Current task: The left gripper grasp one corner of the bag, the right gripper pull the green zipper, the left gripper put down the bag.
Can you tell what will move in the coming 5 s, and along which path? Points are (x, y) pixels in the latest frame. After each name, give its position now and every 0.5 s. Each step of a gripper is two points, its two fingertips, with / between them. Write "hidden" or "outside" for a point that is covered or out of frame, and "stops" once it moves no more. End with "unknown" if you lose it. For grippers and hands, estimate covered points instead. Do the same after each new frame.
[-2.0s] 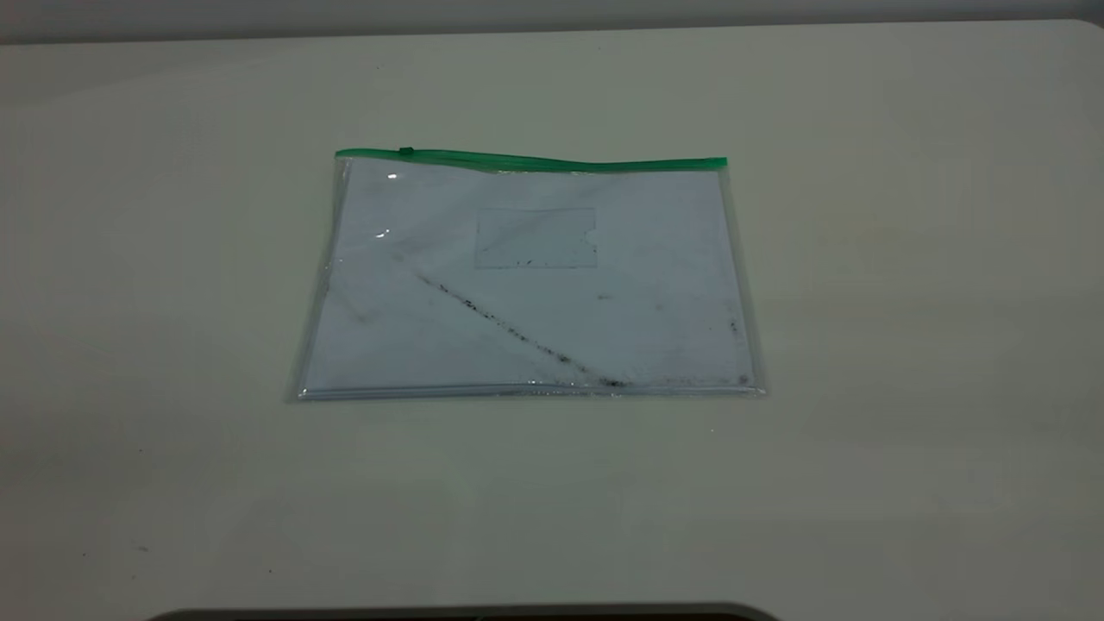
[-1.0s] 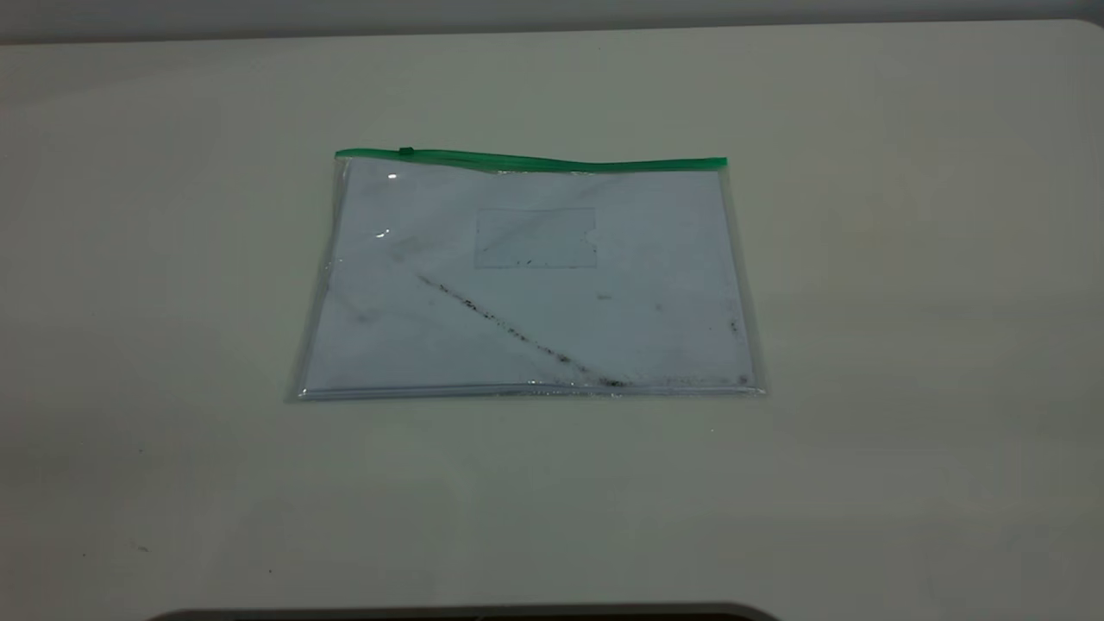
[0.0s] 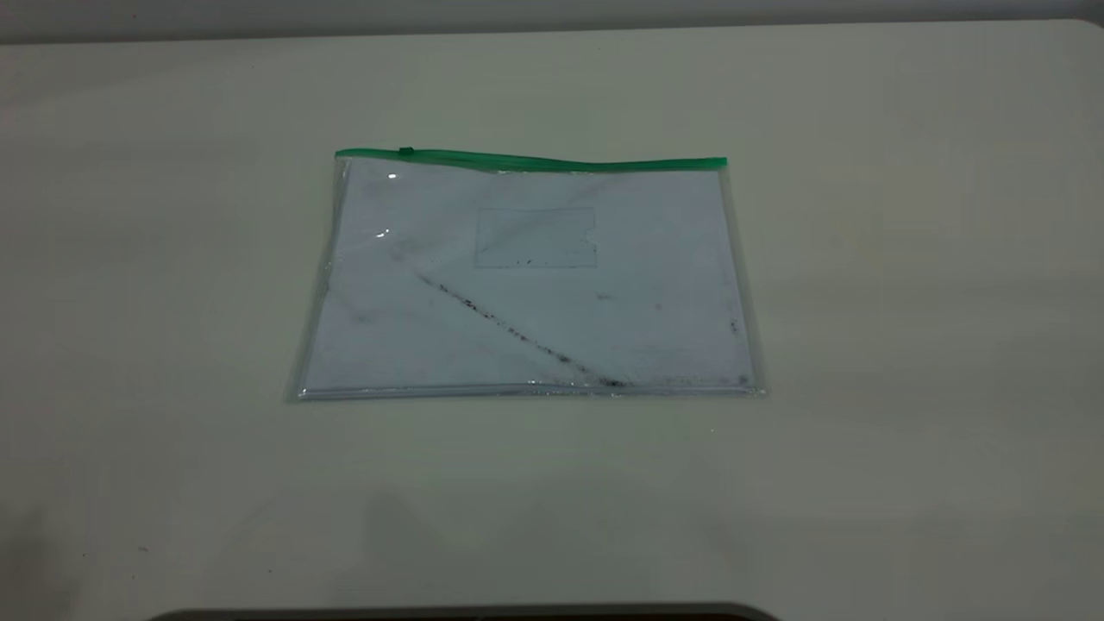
clear document bag with green zipper: (531, 276) (531, 276) (531, 276) (531, 276) (531, 276) (532, 274) (535, 265) (536, 249) (558, 274) (574, 274) (613, 274)
robot's left gripper: outside outside (122, 99)/(189, 85) (246, 142)/(296, 133) (322, 175)/(366, 167) (372, 194)/(408, 188) (435, 143)/(437, 144) (459, 81)/(458, 84) (537, 97)/(535, 101) (575, 89)/(573, 94) (621, 82)/(619, 87)
robot's right gripper: outside outside outside outside outside outside outside outside (689, 53)/(736, 22) (615, 57)/(658, 30) (615, 67)/(655, 41)

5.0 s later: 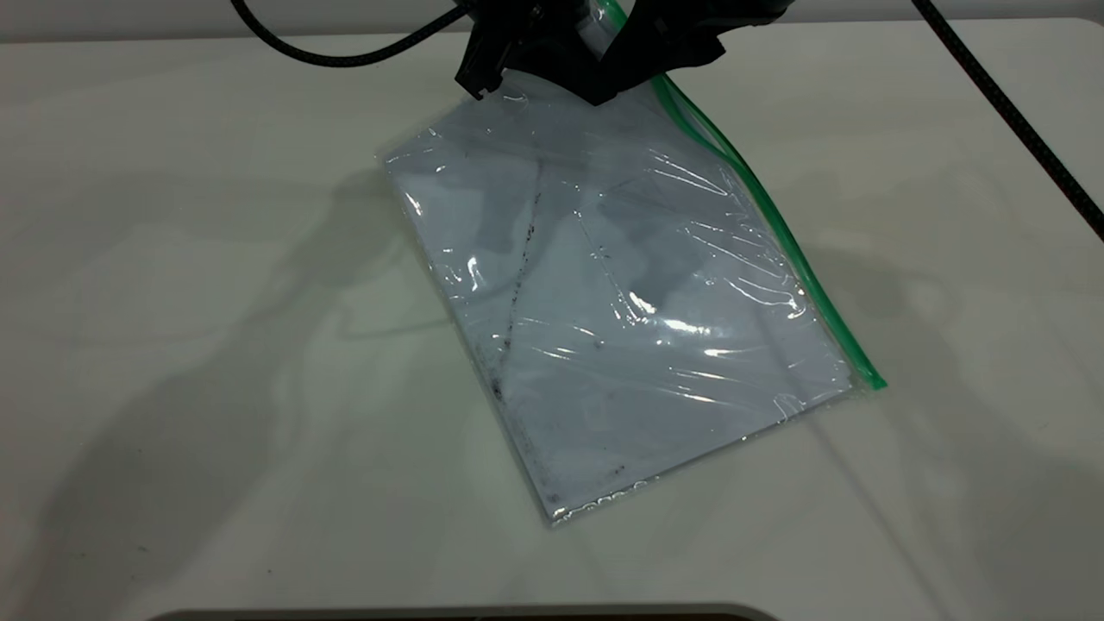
clear document bag with green zipper: (612, 274) (624, 270) (627, 248) (607, 203) (593, 178) (583, 184) (613, 216) (610, 238) (604, 246) (588, 213) (575, 188)
robot's left gripper: (620, 83)/(618, 88) (632, 73)/(630, 78) (636, 64)/(634, 69) (600, 9)/(599, 14) outside (561, 1)/(560, 6) (629, 25)/(627, 30) (633, 27)/(631, 32) (624, 40)/(622, 45) (590, 23)/(589, 28) (572, 0)/(571, 5)
robot's right gripper: (614, 68)/(655, 41) (632, 53)/(646, 44) (643, 45)/(653, 39) (666, 57)/(677, 52) (689, 81)/(705, 72) (661, 27)/(703, 8) outside (635, 4)/outside (637, 30)/(642, 27) (639, 33)/(644, 31) (652, 65)/(661, 60)

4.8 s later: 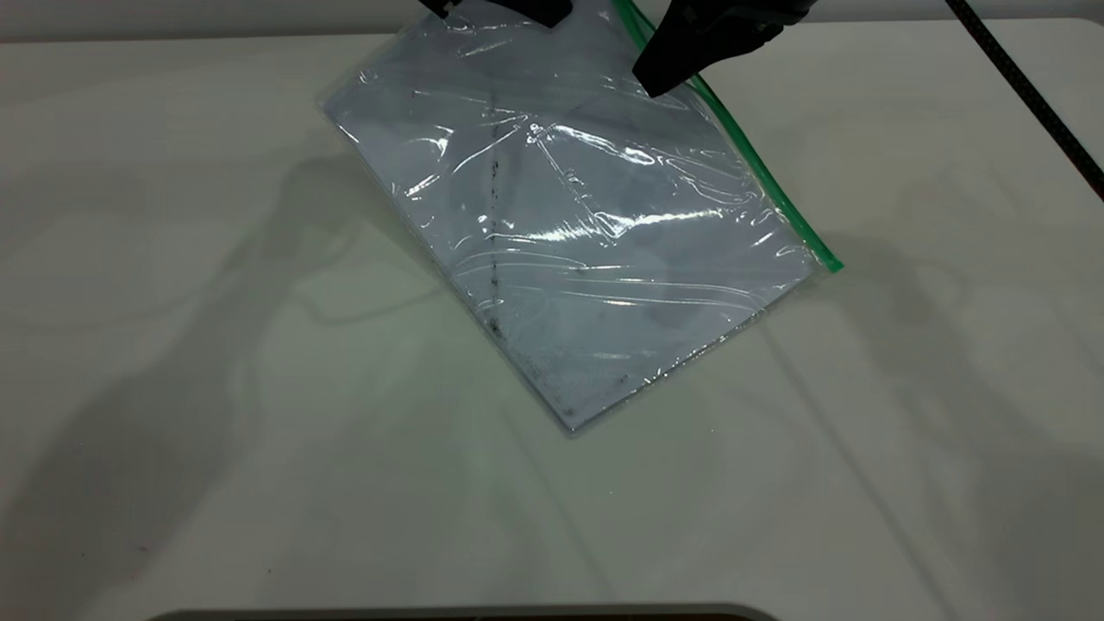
clear document bag with green zipper: (576, 188) (573, 189) (579, 208) (585, 224) (592, 229) (596, 229) (589, 227) (581, 227) (576, 233) (585, 243) (596, 245)
robot's left gripper: (572, 1)/(571, 6) (566, 5)/(565, 10) (580, 20)/(579, 25) (588, 41)/(586, 45) (599, 43)/(597, 48) (606, 35)/(604, 40) (602, 32)/(600, 37) (588, 34)/(586, 39) (574, 46)/(573, 50) (576, 55)/(575, 59) (595, 41)/(594, 44)
robot's right gripper: (647, 73)/(652, 71) (654, 54)/(684, 36) (635, 31)/(673, 14) (625, 29)/(656, 16) (628, 28)/(650, 19) (637, 31)/(645, 27) (647, 67)/(655, 63) (653, 79)/(664, 73) (627, 55)/(665, 37) (622, 34)/(664, 19) (620, 35)/(649, 26)

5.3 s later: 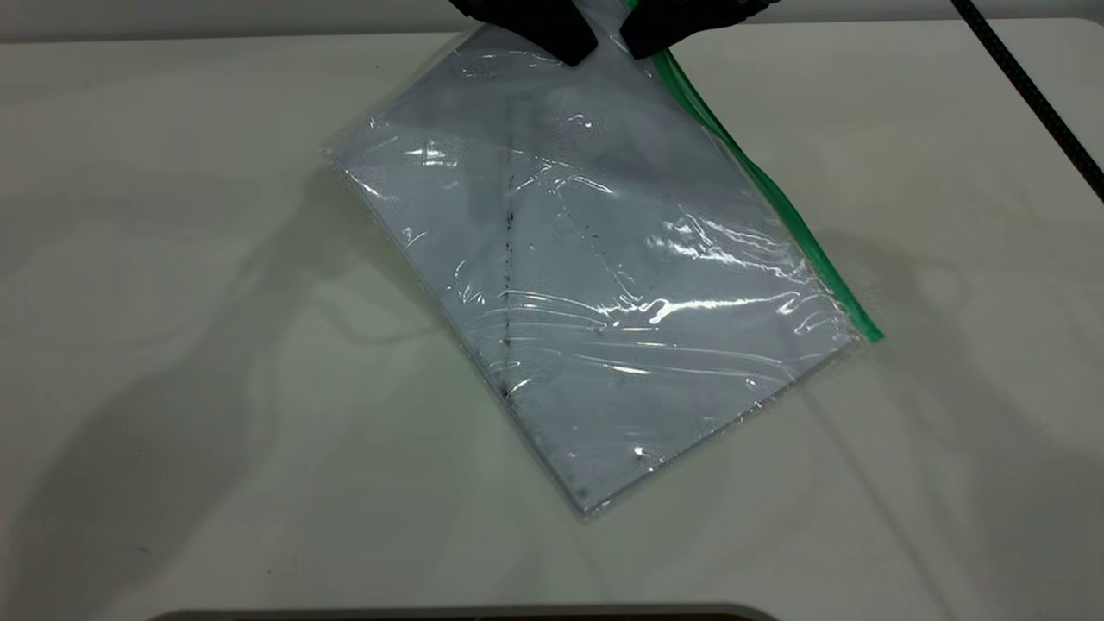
clear document bag with green zipper: (595, 247) (589, 247) (574, 246) (557, 244) (539, 239) (518, 228) (522, 229) (528, 229) (537, 250) (546, 272) (554, 290)
robot's left gripper: (595, 41)/(595, 45) (589, 38)/(589, 41) (574, 39)/(574, 42) (561, 32)/(560, 35) (549, 20)/(549, 22) (510, 13)/(511, 16) (503, 11)/(504, 14) (503, 12)/(503, 15) (512, 29)/(512, 38) outside outside
robot's right gripper: (638, 37)/(641, 36) (646, 46)/(648, 45) (640, 75)/(642, 74) (640, 86)/(643, 85) (646, 100)/(649, 98) (679, 192)/(682, 190) (755, 269)/(757, 267) (816, 304)/(820, 301) (790, 293)/(825, 269) (800, 194)/(840, 158) outside

